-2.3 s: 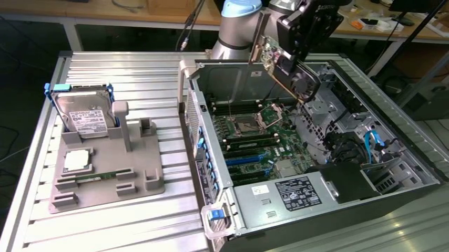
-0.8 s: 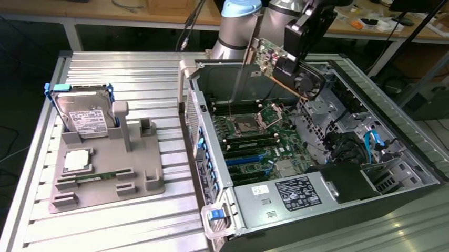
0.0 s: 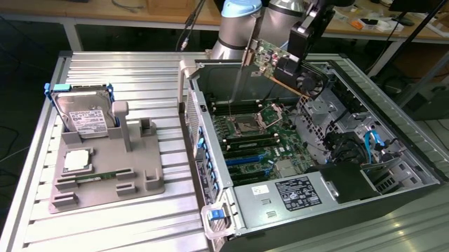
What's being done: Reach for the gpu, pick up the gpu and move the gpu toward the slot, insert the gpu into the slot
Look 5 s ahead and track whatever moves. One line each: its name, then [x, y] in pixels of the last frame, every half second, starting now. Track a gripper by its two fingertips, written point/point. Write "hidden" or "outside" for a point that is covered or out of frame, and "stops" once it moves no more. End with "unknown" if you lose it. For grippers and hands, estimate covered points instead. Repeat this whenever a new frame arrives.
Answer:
black robot gripper: [290, 74]/[294, 70] [291, 74]/[295, 70] [292, 74]/[296, 70] [294, 74]/[296, 70] [295, 74]/[297, 69] [297, 74]/[297, 69] [299, 74]/[298, 69] [300, 74]/[299, 69] stops

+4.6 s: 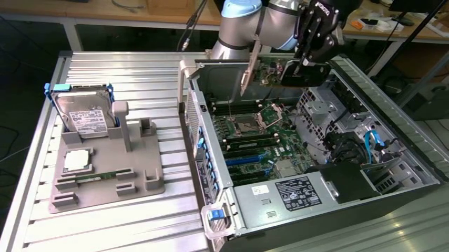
graphics card: [286, 71] [286, 72] [285, 72] [285, 73] [284, 73] [283, 77] [281, 80] [279, 84] [277, 86] [275, 88] [273, 91]
black robot gripper: [303, 74]/[300, 69] [304, 74]/[300, 69] [304, 74]/[300, 70] [304, 74]/[300, 70] [304, 75]/[300, 71] [302, 78]/[298, 74] [300, 81]/[296, 77] [298, 85]/[295, 80] [296, 87]/[293, 83] [294, 89]/[290, 85] [292, 92]/[288, 87]

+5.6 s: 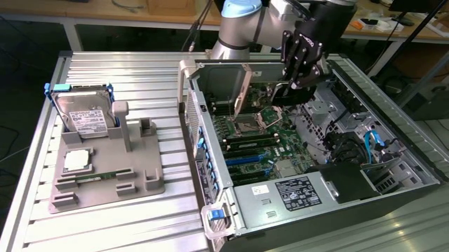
graphics card: [272, 94] [272, 99] [272, 103] [270, 107] [269, 111] [267, 114] [264, 117] [262, 120] [260, 123] [258, 126] [256, 129]
black robot gripper: [290, 95]/[287, 91] [290, 100]/[287, 95] [290, 104]/[286, 99] [289, 108]/[285, 103] [287, 111]/[283, 107] [285, 114]/[282, 110] [283, 118]/[280, 113] [280, 121]/[277, 117] [277, 124]/[274, 120] [274, 127]/[272, 123] [271, 130]/[269, 126]

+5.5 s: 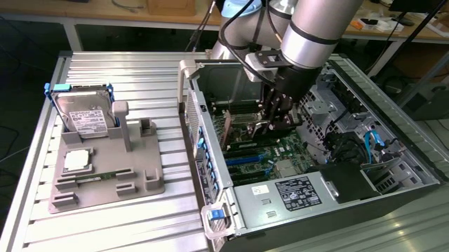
graphics card: [254, 132] [252, 134] [250, 137] [249, 138] [247, 140] [246, 141] [245, 142] [243, 143] stops
black robot gripper: [269, 133]/[267, 129] [267, 136]/[265, 132] [265, 139]/[263, 135] [264, 141]/[262, 136] [262, 142]/[260, 138] [261, 144]/[259, 139] [260, 145]/[258, 141] [258, 146]/[257, 142] stops

